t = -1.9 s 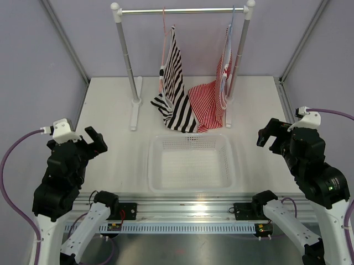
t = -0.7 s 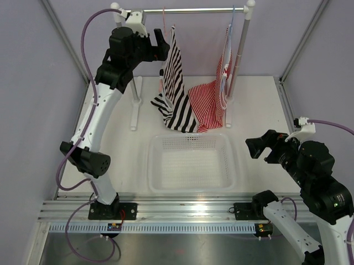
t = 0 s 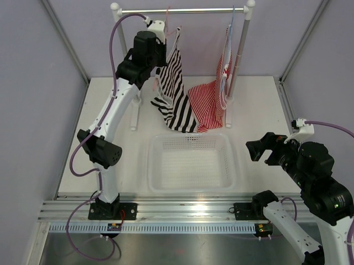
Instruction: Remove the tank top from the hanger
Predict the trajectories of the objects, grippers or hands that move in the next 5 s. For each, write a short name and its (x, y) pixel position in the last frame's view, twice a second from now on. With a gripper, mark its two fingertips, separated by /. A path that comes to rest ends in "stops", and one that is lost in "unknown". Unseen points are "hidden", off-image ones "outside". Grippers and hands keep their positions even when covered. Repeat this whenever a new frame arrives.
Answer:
black-and-white striped tank top: (174, 96) (171, 88) (148, 98) (112, 113) (109, 144) (114, 154) (117, 157) (118, 156) (120, 154) stops
pink wire hanger: (165, 50) (159, 43) (126, 59) (73, 80) (85, 112) (98, 126) (105, 134) (107, 133) (106, 134) (98, 127) (100, 93)
robot's left gripper: (164, 54)/(165, 54) (157, 47)/(158, 47) (124, 60)/(124, 60) (71, 86)/(71, 86) (84, 115)/(84, 115) (100, 139)/(100, 139) (108, 137)/(108, 137) (108, 137)/(108, 137) (106, 138)/(106, 138) (98, 142)/(98, 143) (105, 112)/(106, 112)
robot's right gripper: (248, 142)/(268, 143) (247, 142)/(268, 143) (240, 139)/(260, 138) (212, 123)/(226, 121) (181, 117)/(192, 113) (127, 113)/(137, 106) (127, 111)/(134, 107) (130, 109)/(134, 106) (133, 96)/(133, 96) (136, 99)/(136, 99) (136, 107)/(136, 107)

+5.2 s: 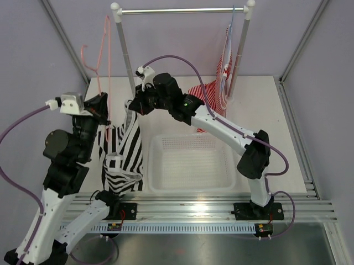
black-and-white striped tank top: (122, 153) (124, 160) (126, 160) stops
pink wire hanger: (102, 78) (81, 75) (106, 104) (129, 77) (143, 51) (143, 44) (147, 49) stops
robot's left gripper: (105, 92)/(105, 92) (91, 94)/(92, 93) (106, 112)/(107, 112) (133, 86)/(133, 86) (146, 49)/(146, 48) (144, 49)/(145, 49) (129, 63)/(150, 60) (102, 109)/(121, 98) (116, 156)/(133, 144) (125, 169)/(141, 158) (131, 161)/(132, 160)
robot's right gripper: (130, 107)/(130, 107) (126, 128)/(138, 121) (140, 115)/(158, 106) (178, 117)/(199, 109) (200, 127)/(221, 120) (201, 131)/(222, 124) (201, 131)/(221, 124) (198, 131)/(218, 124) (195, 134)/(214, 126) stops

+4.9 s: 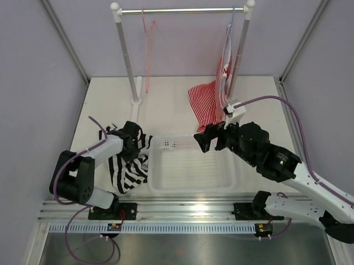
black-and-white striped tank top: (128, 158) (114, 156) (108, 129) (148, 147) (182, 163) (192, 164) stops
robot's left gripper: (133, 161)/(133, 160) (105, 147)/(105, 146) (102, 118)/(102, 118) (144, 132)/(144, 132) (185, 150)/(186, 150) (196, 155)/(196, 155) (185, 153)/(203, 159) (136, 136)/(158, 134) (98, 144)/(121, 137) (89, 146)/(112, 140) (87, 145)/(110, 138)
robot's right gripper: (196, 134)/(214, 126) (196, 134)/(215, 125) (202, 126)/(223, 119) (220, 120)/(243, 115) (225, 121)/(248, 116) (227, 123)/(249, 117) (230, 122)/(254, 118) (241, 111)/(266, 114) (257, 125)/(282, 128) (259, 141)/(284, 143) (260, 138)/(285, 141)

